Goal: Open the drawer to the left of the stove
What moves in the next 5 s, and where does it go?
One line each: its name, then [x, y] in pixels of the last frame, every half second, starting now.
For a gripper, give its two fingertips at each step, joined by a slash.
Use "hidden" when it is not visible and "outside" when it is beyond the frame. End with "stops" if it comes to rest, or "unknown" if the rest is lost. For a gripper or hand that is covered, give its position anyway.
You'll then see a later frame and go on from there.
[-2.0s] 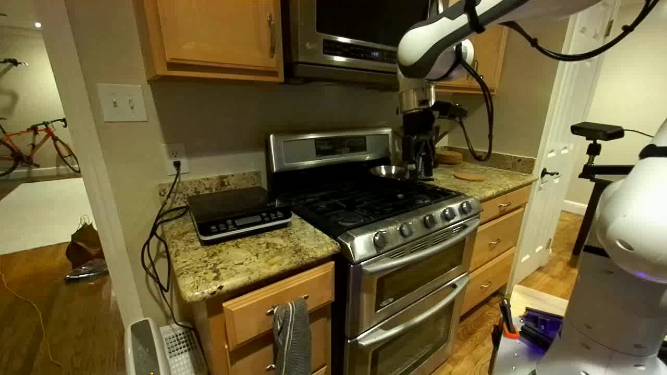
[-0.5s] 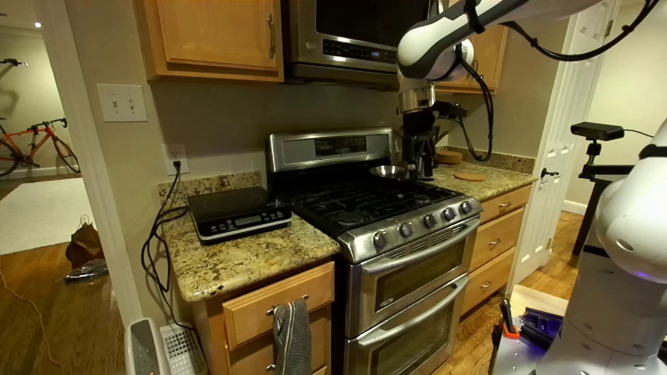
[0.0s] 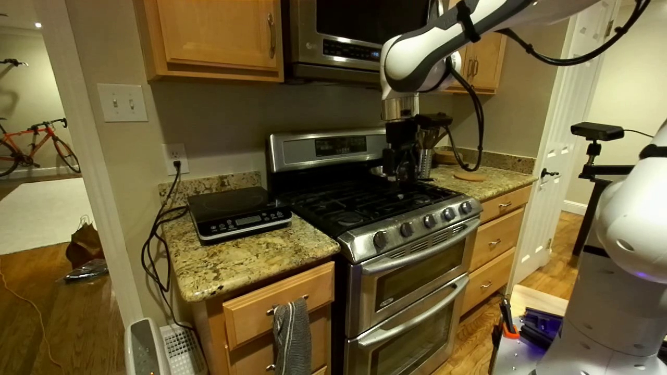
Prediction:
gripper: [411, 182]/[395, 189] [388, 206]/[370, 217] [386, 209]/[368, 221] [371, 216]/[354, 230] [344, 247]/[336, 269] [339, 255]/[335, 279] [333, 256]/[330, 281] [317, 277]/[321, 306] [314, 285]/[320, 315] [309, 283]/[317, 313] [302, 288]/[311, 317]

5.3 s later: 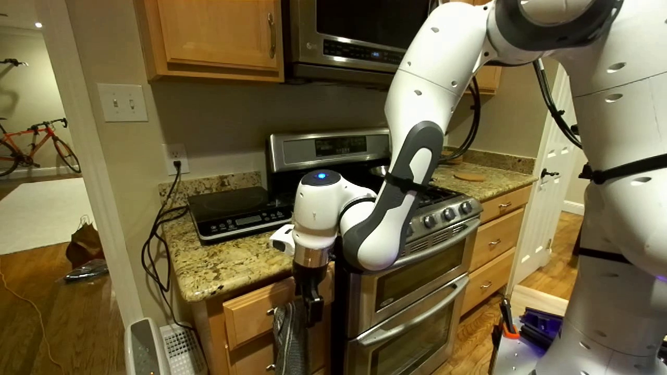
gripper: [299, 293]/[308, 322] [291, 297]/[302, 328] [292, 300]/[303, 332] [293, 292]/[302, 322] [294, 293]/[303, 323] [293, 295]/[302, 324] [293, 295]/[302, 325] [290, 299]/[299, 329] [287, 304]/[295, 329] [286, 305]/[289, 315] [287, 307]/[289, 314]

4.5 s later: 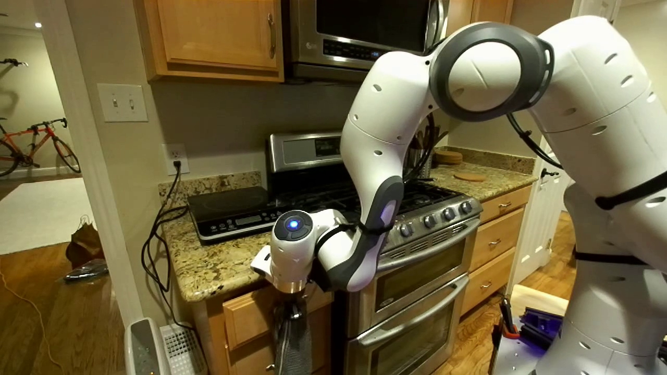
wooden drawer: [279, 303] [279, 304] [283, 311] [288, 319] [290, 322] [290, 322] [292, 325] [295, 330] stops
gray dish towel: [292, 341] [293, 342] [302, 350] [314, 360] [318, 363] [319, 364] [323, 367] [330, 372] hidden hidden hidden
gripper: [287, 305]/[289, 314] [287, 307]/[289, 314] [295, 317]/[298, 325] [308, 335]/[311, 343] [313, 341]/[317, 349] [313, 340]/[316, 348] [315, 344]/[319, 352] [328, 361]/[333, 370] [329, 363]/outside [316, 358]/outside [329, 362]/outside

